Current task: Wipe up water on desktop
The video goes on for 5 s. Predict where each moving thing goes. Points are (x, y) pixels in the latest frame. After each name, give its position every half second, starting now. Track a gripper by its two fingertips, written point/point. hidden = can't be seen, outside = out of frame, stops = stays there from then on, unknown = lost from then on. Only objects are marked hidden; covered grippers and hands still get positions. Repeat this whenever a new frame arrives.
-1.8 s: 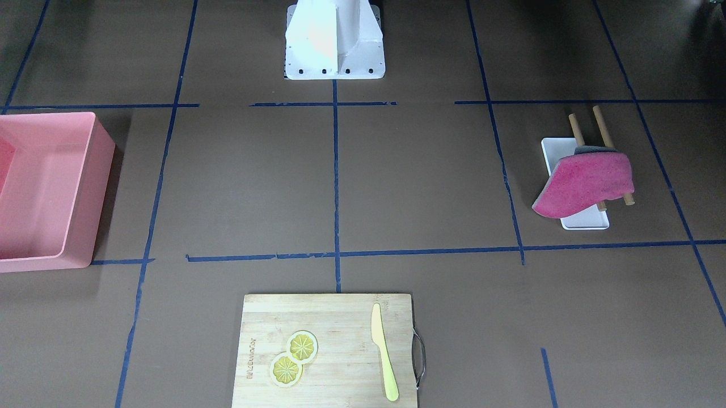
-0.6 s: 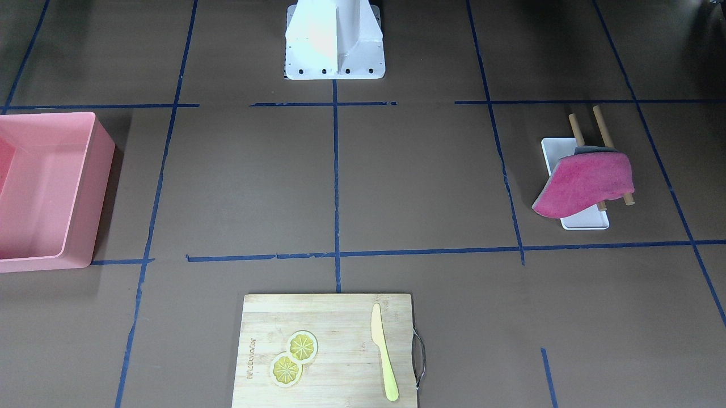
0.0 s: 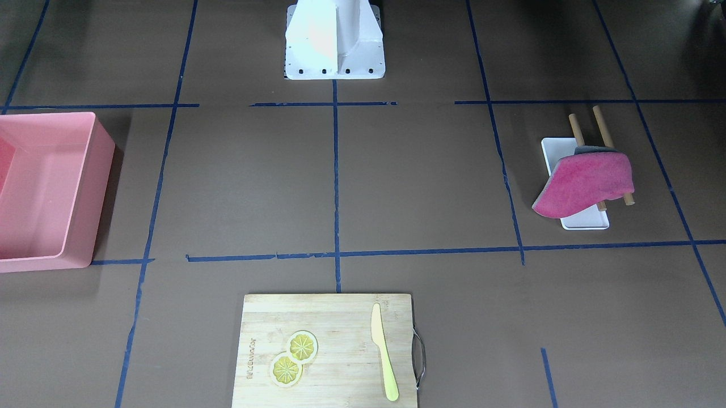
pink cloth: (585, 182) (585, 182) (585, 182) (585, 182) (585, 182) (584, 182) (586, 181) (588, 178) (540, 169) (473, 167) (393, 169)
robot's left gripper: outside outside/(688, 148) (660, 155)/(617, 149) (641, 154)/(603, 150) (630, 156)/(605, 153) (626, 160)/(606, 158) (620, 158)/(618, 158) (624, 148)/(622, 147) (566, 135)/(563, 135) (436, 112)/(434, 112) (376, 125)/(374, 125)
robot's right gripper: outside outside outside outside outside outside outside outside outside outside (58, 154)/(13, 173)

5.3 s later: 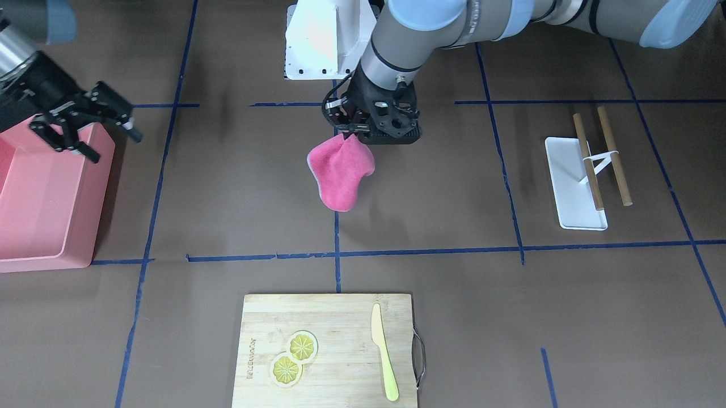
pink cloth: (340, 170) (307, 158) (286, 162) (278, 160) (273, 155) (270, 151) (268, 146) (267, 142) stops
robot's left gripper: (347, 136)/(345, 136) (311, 124)/(309, 124) (283, 129)/(281, 129) (277, 128)/(275, 128) (271, 120)/(269, 121) (268, 116)/(266, 116) (265, 109)/(263, 110) (264, 104)/(262, 105) (262, 102)/(260, 103) (262, 96)/(256, 98) (276, 83)/(246, 88)
robot's right gripper: (139, 142)/(99, 162) (213, 118)/(174, 144) (256, 114)/(214, 140) (270, 110)/(230, 135) (281, 107)/(241, 130) (287, 106)/(249, 127) (287, 109)/(250, 129) (287, 110)/(251, 129) (280, 118)/(264, 126) (274, 121)/(271, 123) (270, 122)/(267, 124)

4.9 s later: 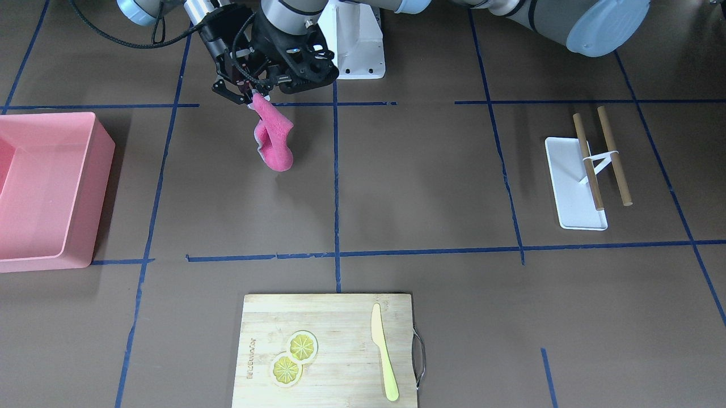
pink cloth: (272, 134) (245, 152) (205, 167) (214, 164) (243, 161) (277, 166) (268, 169) (277, 168) (287, 166) (259, 165) (205, 165)
robot's left gripper: (271, 83)/(246, 89) (337, 90)/(293, 93) (424, 130)/(380, 129) (491, 146)/(447, 144) (502, 145)/(458, 143) (505, 145)/(462, 143) (507, 145)/(463, 143) (515, 146)/(472, 144) (529, 146)/(486, 144) stops
robot's right gripper: (272, 121)/(268, 123) (251, 138)/(247, 139) (200, 163)/(197, 164) (185, 150)/(181, 150) (264, 151)/(261, 151) (302, 167)/(298, 166) (231, 182)/(228, 181) (223, 178)/(220, 178) (291, 164)/(288, 164) (270, 169)/(267, 169) (189, 168)/(186, 168)

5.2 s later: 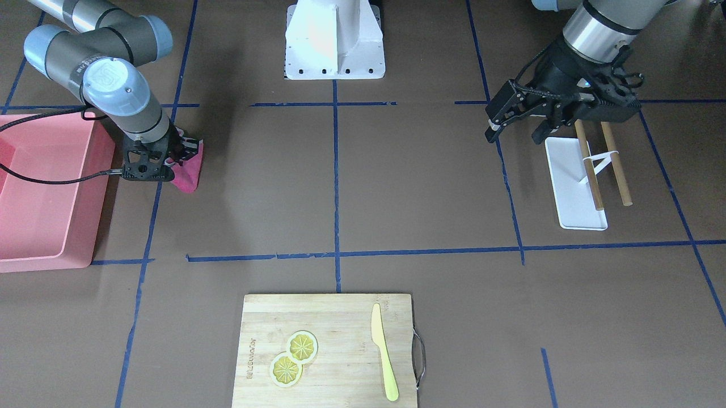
pink cloth: (185, 165) (240, 169) (270, 169) (233, 160) (138, 152) (43, 143) (18, 168) (28, 208) stops
robot's left gripper: (530, 142)/(487, 140) (530, 142)/(487, 140) (530, 142)/(487, 140) (531, 142)/(488, 140) (532, 142)/(489, 141) (533, 142)/(490, 141) (534, 142)/(491, 141) (546, 145)/(503, 143) (651, 159)/(602, 152) outside outside
robot's right gripper: (177, 166)/(174, 166) (243, 173)/(240, 173) (284, 165)/(281, 164) (223, 156)/(220, 156) (105, 138)/(101, 137) outside outside outside outside outside outside

